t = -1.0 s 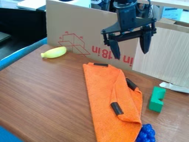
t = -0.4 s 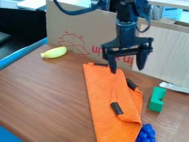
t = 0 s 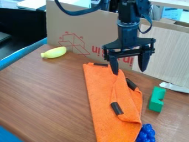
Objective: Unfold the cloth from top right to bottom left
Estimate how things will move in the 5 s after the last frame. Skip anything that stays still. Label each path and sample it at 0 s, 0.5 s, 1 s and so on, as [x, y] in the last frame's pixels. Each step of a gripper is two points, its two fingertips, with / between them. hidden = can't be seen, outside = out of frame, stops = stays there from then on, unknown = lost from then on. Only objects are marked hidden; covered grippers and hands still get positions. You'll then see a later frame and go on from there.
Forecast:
orange cloth: [114, 104] [114, 104] [114, 104] [114, 104] [114, 104] [111, 105] [108, 105] [105, 105] [98, 106] [90, 108] [79, 109]
blue toy grapes: [146, 135] [146, 135] [146, 135] [146, 135] [146, 135] [142, 134] [139, 132] [136, 131] stops
black robot gripper: [116, 75]/[143, 72] [110, 89]/[135, 85] [112, 102]/[137, 99] [108, 107]/[132, 105] [101, 113]/[125, 110] [102, 113]/[119, 111] [102, 113]/[114, 112] [103, 113]/[109, 113] [79, 115]/[83, 114] [48, 117]/[52, 116] [17, 118]/[20, 117]

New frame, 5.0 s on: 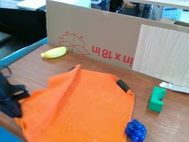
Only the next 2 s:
orange cloth: [79, 109] [64, 107] [57, 109] stops
black robot gripper: [17, 118]/[20, 117] [0, 116]/[3, 115] outside outside [14, 120]/[38, 117]

